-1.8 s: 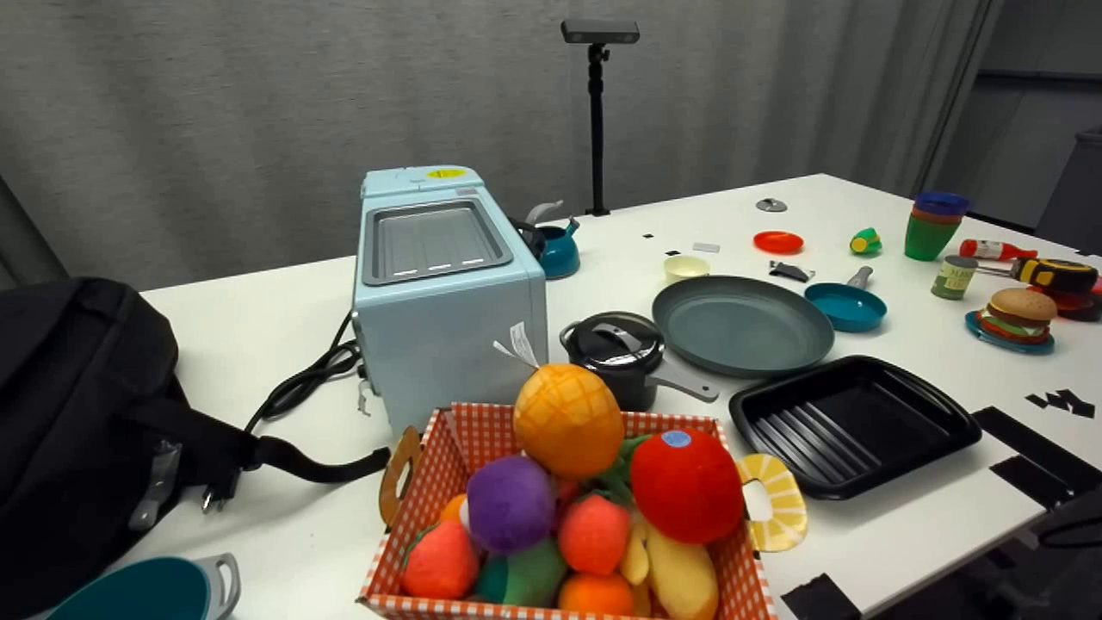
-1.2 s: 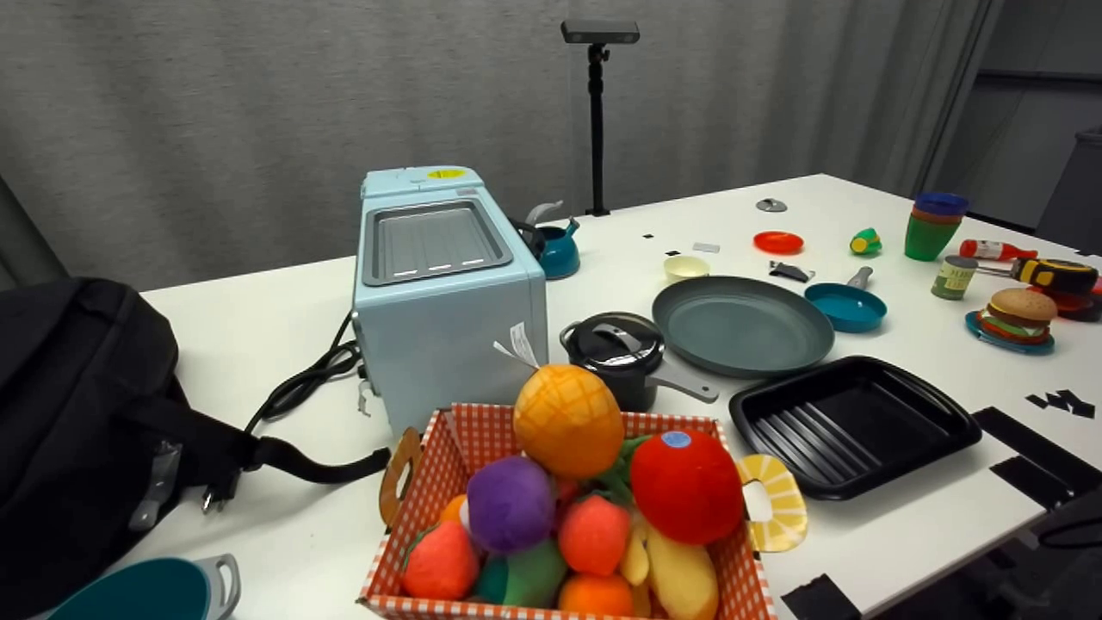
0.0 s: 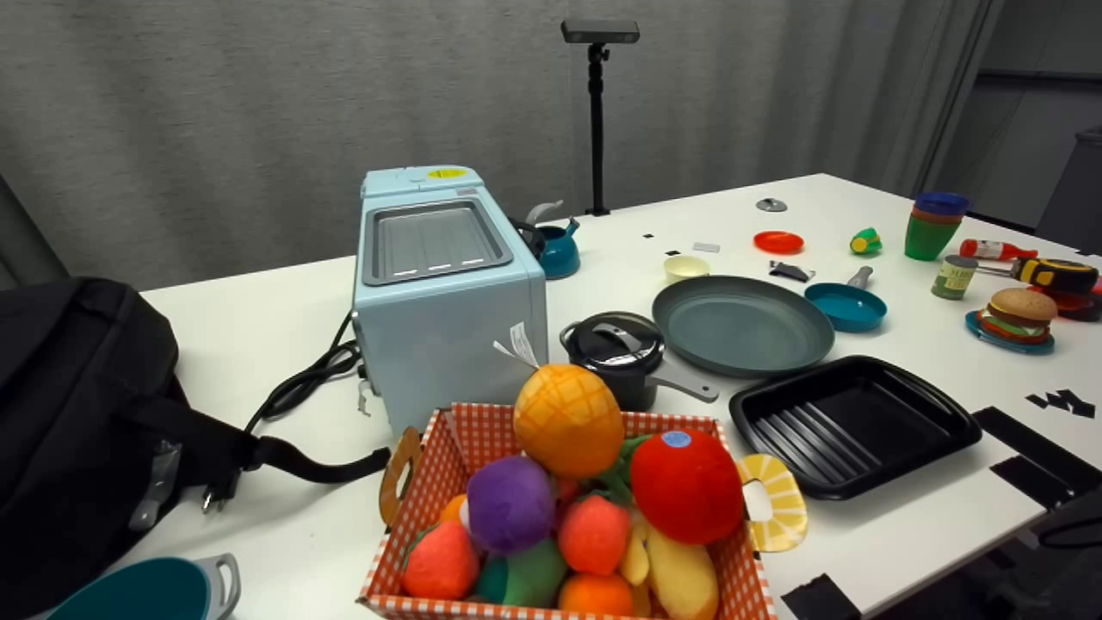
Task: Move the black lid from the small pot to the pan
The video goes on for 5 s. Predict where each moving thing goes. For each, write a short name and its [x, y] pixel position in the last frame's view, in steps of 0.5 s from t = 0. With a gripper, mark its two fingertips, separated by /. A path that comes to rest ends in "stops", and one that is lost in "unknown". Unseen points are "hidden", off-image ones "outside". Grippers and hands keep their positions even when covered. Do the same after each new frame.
gripper: outside outside outside outside outside outside outside [1064, 221]/[1062, 245] [893, 254]/[871, 285] [757, 279]/[720, 308] [672, 300]/[630, 329]

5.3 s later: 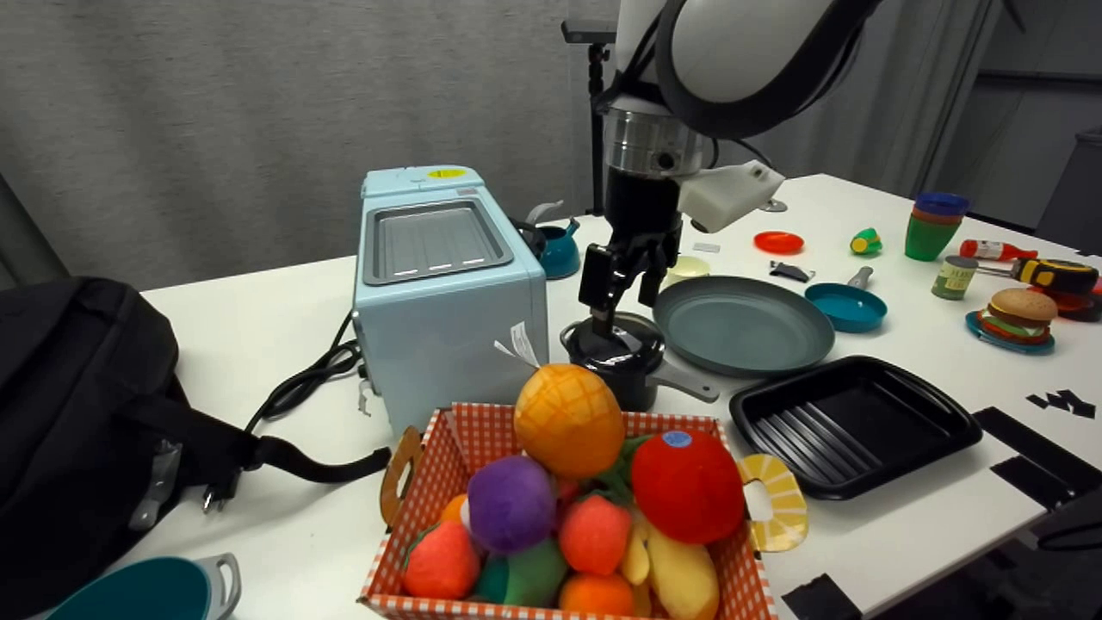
black-rimmed glass lid: [613, 339] [612, 340] [609, 336] [602, 322] [596, 308] [607, 261] [635, 221] [682, 196] [731, 186] [758, 204] [786, 222]
gripper: [646, 304]/[604, 333] [633, 312]/[593, 343] [616, 324]/[592, 342] [604, 328]/[597, 333] [596, 305]/[588, 309] [603, 249]/[595, 252] [635, 203]/[627, 205] [674, 181]/[665, 183] [742, 168]/[734, 170] [781, 200]/[773, 202] [795, 226]/[786, 228]

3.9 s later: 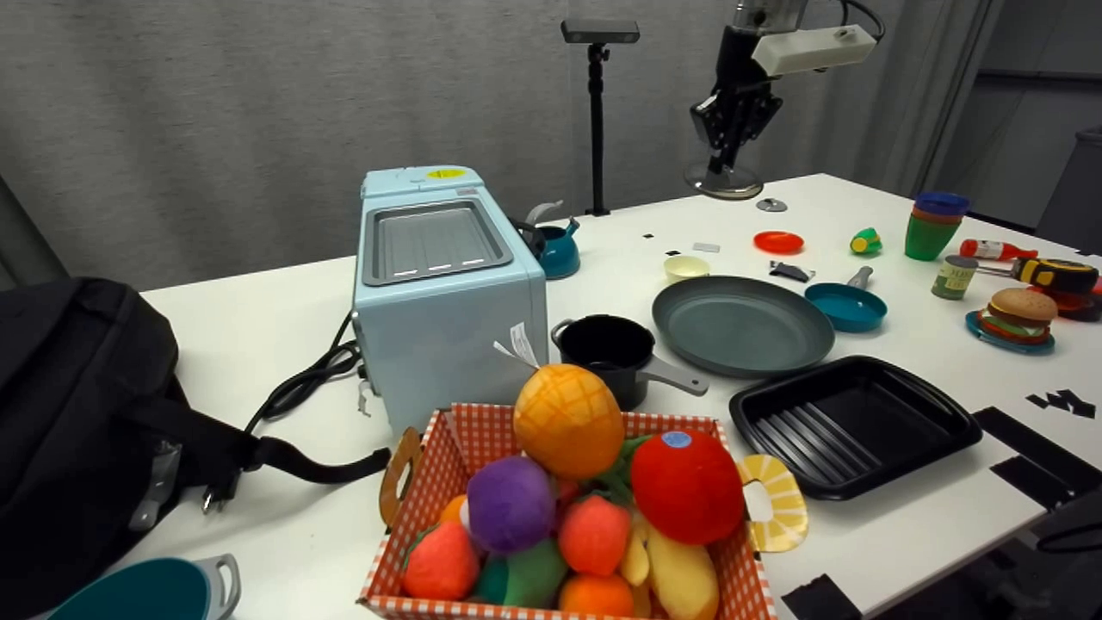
black-rimmed glass lid: [723, 181] [751, 199] [778, 217] [806, 235] [835, 242] [850, 261] [863, 283] [858, 300] [838, 306] [826, 310] [822, 304]
small teal frying pan: [845, 305] [845, 305] [845, 305] [845, 305] [845, 305] [845, 305] [845, 305] [845, 305] [835, 306] [824, 308] [821, 306]
gripper: [726, 169]/[717, 171] [775, 188]/[766, 190] [791, 223]/[783, 225] [809, 224]/[801, 226] [838, 231]/[829, 232] [854, 252]/[846, 255] [864, 273]/[856, 276] [861, 291]/[853, 294] [840, 297]/[833, 300] [829, 300]/[822, 303] [826, 291]/[818, 294]

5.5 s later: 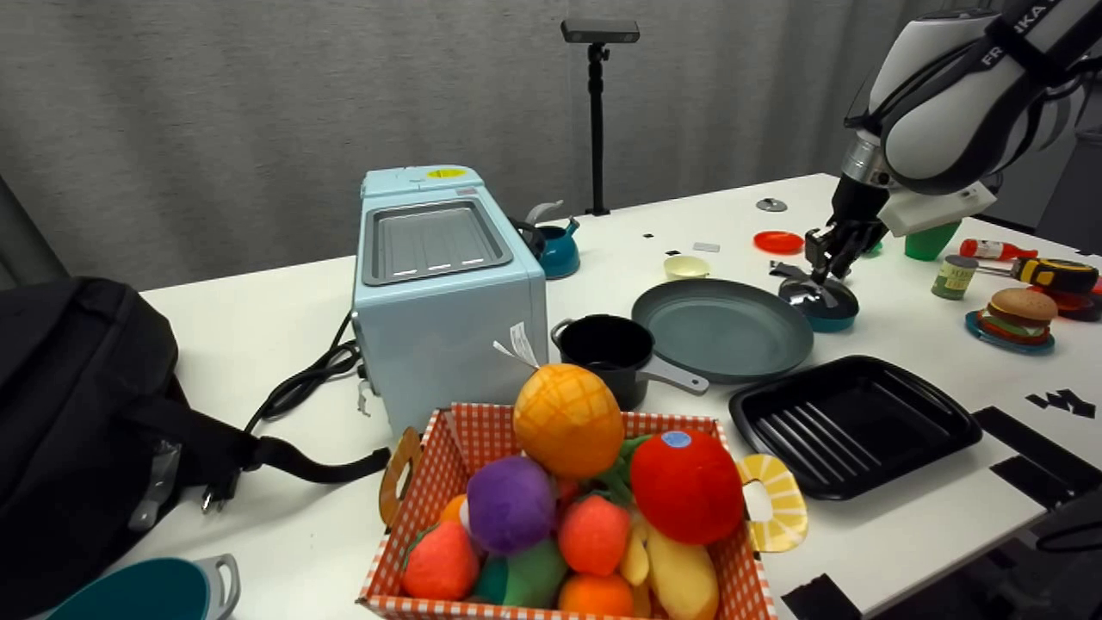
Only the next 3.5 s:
gripper: [836, 276]/[818, 282] [847, 257]/[804, 271] [820, 235]/[776, 248] [791, 186]/[745, 194] [793, 119]/[744, 119] [816, 72]/[765, 66] stops

